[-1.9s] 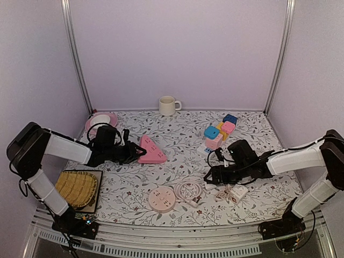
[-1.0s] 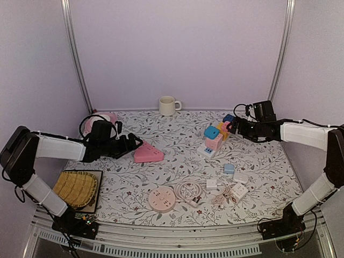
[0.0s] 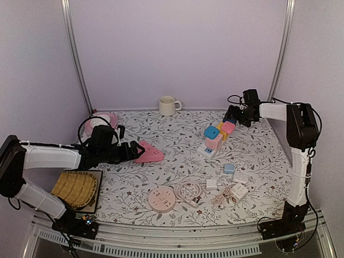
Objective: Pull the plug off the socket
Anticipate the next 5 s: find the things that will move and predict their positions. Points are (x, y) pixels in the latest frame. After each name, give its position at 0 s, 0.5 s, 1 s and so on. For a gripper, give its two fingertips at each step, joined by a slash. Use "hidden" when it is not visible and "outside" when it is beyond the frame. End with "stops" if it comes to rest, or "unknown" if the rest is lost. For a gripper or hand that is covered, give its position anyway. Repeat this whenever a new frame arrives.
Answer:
white power strip: (217, 140) (217, 140) (200, 151) (177, 166) stops
dark blue cube adapter: (230, 120) (229, 120) (208, 128) (181, 137) (181, 138) stops
yellow cube adapter: (223, 131) (222, 131) (204, 138) (180, 151) (179, 151) stops
light pink cube adapter: (214, 141) (213, 141) (198, 152) (177, 168) stops
flat pink plug: (228, 127) (227, 127) (209, 134) (185, 147) (184, 147) (184, 147) (184, 147) (184, 147) (183, 146) (180, 142) (185, 140)
flat blue plug: (211, 132) (211, 133) (194, 144) (172, 161) stops
coiled pale pink cord: (188, 192) (188, 192) (188, 192) (190, 202) stops
robot's left gripper: (130, 155)/(145, 151) (130, 154)/(144, 150) (132, 158)/(146, 154) (146, 163)/(157, 158) (159, 166)/(166, 162) (168, 165)/(174, 161) stops
robot's right gripper: (226, 115)/(240, 121) (222, 116)/(235, 119) (200, 121)/(212, 122) (176, 129)/(189, 127) (188, 126)/(199, 128) (187, 141)/(195, 146) (183, 142)/(190, 147) (181, 148)/(186, 152) (182, 147)/(184, 150) (182, 145)/(183, 148) (182, 141)/(183, 143)

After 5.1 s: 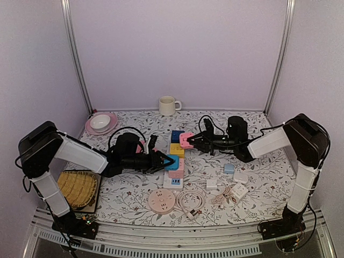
flat pink plug: (187, 140) (204, 144) (215, 155) (215, 155) hidden hidden hidden hidden hidden (217, 156) (217, 156)
flat blue plug: (171, 162) (171, 162) (171, 162) (171, 162) (173, 160) (173, 160) (172, 159) (174, 157) (175, 153) (143, 149) (122, 155)
robot's left gripper: (168, 165)/(173, 162) (165, 167)/(173, 163) (164, 167)/(172, 163) (166, 165)/(171, 163) (169, 162)/(171, 161) (169, 161)/(171, 160) (168, 159)/(170, 158) (168, 159)/(170, 158) (173, 154)/(174, 153) (137, 144)/(139, 142) (116, 157)/(118, 155)
robot's right gripper: (188, 140)/(189, 143) (216, 143)/(217, 144) (221, 148)/(228, 152) (217, 143)/(226, 147) (188, 156)/(198, 158) (181, 163)/(190, 165) (179, 163)/(189, 165) (178, 163)/(188, 165) (178, 163)/(187, 165) (178, 161)/(188, 162) (179, 154)/(189, 155)

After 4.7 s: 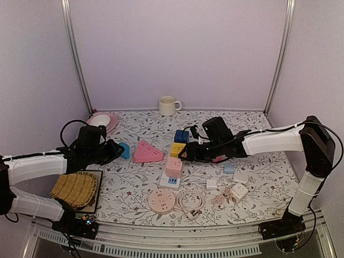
white power strip: (175, 165) (175, 165) (175, 165) (175, 165) (175, 165) (175, 165) (176, 164) (179, 165) (182, 168) stops
dark blue cube adapter: (182, 137) (182, 137) (182, 137) (182, 137) (182, 137) (182, 137) (185, 137) (191, 138) (196, 142) stops
yellow cube adapter: (178, 150) (178, 150) (178, 150) (178, 150) (178, 150) (179, 150) (180, 150) (184, 152) (187, 155) stops
flat blue plug: (124, 150) (120, 160) (118, 167) stops
robot's left gripper: (121, 150)/(123, 149) (115, 160)/(118, 159) (114, 162)/(120, 159) (113, 156)/(123, 152) (140, 148)/(155, 146) (165, 159)/(182, 162) (168, 163)/(184, 167) (171, 163)/(184, 168) (175, 165)/(188, 171) stops
robot's right gripper: (178, 157)/(189, 158) (179, 154)/(190, 156) (180, 155)/(191, 156) (182, 153)/(193, 154) (187, 145)/(198, 146) (193, 142)/(206, 144) (193, 144)/(206, 146) (190, 152)/(203, 153) (189, 155)/(202, 157) stops

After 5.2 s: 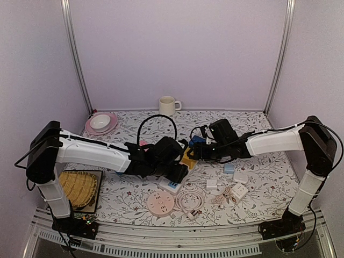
light pink cube adapter: (177, 172) (176, 167) (175, 161) (150, 169) (146, 170) (147, 167) stops
robot's left gripper: (175, 167)/(187, 173) (172, 164)/(184, 169) (170, 157)/(183, 162) (138, 164)/(151, 163) (136, 167)/(150, 165) (130, 163)/(146, 161) (150, 151)/(167, 152) (176, 152)/(193, 157) (180, 156)/(196, 162) (182, 153)/(197, 160) (183, 155)/(195, 160)
robot's right gripper: (189, 154)/(201, 156) (189, 154)/(201, 156) (188, 154)/(201, 156) (189, 154)/(201, 156) (191, 155)/(203, 156) (192, 154)/(205, 156) (195, 149)/(208, 151) (204, 145)/(217, 147) (207, 143)/(220, 145) (200, 141)/(212, 144) (198, 143)/(209, 146)

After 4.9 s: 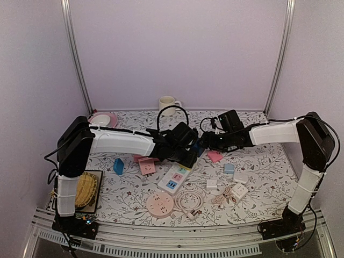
pink triangular socket: (148, 153) (148, 153) (148, 153) (148, 153) (148, 153) (148, 153) (148, 153) (148, 152) (147, 150) (146, 147) (146, 146)
yellow cube adapter: (188, 159) (187, 159) (187, 159) (189, 158) (191, 159) (191, 154) (186, 150) (167, 154) (148, 168) (139, 169) (136, 168)
light pink cube adapter: (147, 167) (147, 167) (147, 167) (147, 167) (147, 167) (147, 167) (147, 167) (147, 165) (145, 162) (145, 157) (146, 156)
robot's left gripper: (183, 155)/(195, 160) (183, 155)/(195, 160) (181, 155)/(192, 161) (186, 153)/(198, 159) (187, 154)/(199, 161) (184, 152)/(196, 157) (181, 144)/(193, 148) (158, 149)/(171, 152) (138, 170)/(150, 170) (131, 166)/(143, 164) (128, 162)/(143, 160)
robot's right gripper: (198, 143)/(210, 146) (198, 144)/(209, 147) (196, 144)/(207, 148) (199, 144)/(210, 147) (199, 144)/(210, 148) (198, 144)/(209, 148) (199, 144)/(210, 148) (202, 146)/(214, 150) (203, 146)/(215, 149) stops

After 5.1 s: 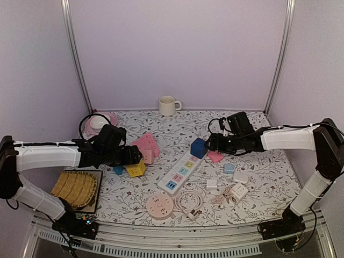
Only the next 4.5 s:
dark blue cube adapter: (199, 148) (199, 148) (199, 148) (199, 148) (199, 148) (200, 149) (203, 154) (202, 156) stops
flat pink plug: (216, 156) (216, 156) (216, 156) (216, 156) (216, 156) (217, 157) (222, 159) (223, 159) (224, 160) (226, 160)
robot's left gripper: (125, 158)/(141, 156) (133, 149)/(151, 149) (157, 160)/(174, 163) (163, 163)/(179, 168) (162, 163)/(179, 167) (162, 163)/(179, 167) (179, 165)/(186, 166) (180, 168)/(180, 168) stops
robot's right gripper: (205, 145)/(217, 148) (205, 145)/(218, 148) (198, 143)/(215, 144) (192, 149)/(208, 145) (192, 150)/(206, 146) (195, 151)/(208, 147) (197, 157)/(210, 153) (196, 159)/(209, 155) stops

